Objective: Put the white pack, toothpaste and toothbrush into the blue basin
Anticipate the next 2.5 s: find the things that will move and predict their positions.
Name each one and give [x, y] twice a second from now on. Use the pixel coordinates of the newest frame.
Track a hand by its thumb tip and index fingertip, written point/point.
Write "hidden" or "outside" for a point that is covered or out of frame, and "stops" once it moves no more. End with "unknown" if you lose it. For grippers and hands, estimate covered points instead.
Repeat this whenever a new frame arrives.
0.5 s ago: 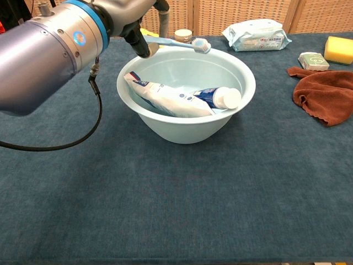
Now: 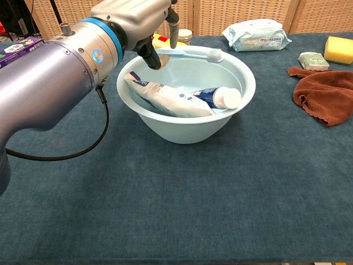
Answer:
light blue toothbrush: [187, 54] [207, 86] stops
five-fingered robot hand: [166, 57]/[173, 47] [161, 64]/[176, 27] [112, 60]/[134, 12] [29, 111]/[57, 44] [0, 132]/[20, 63] outside

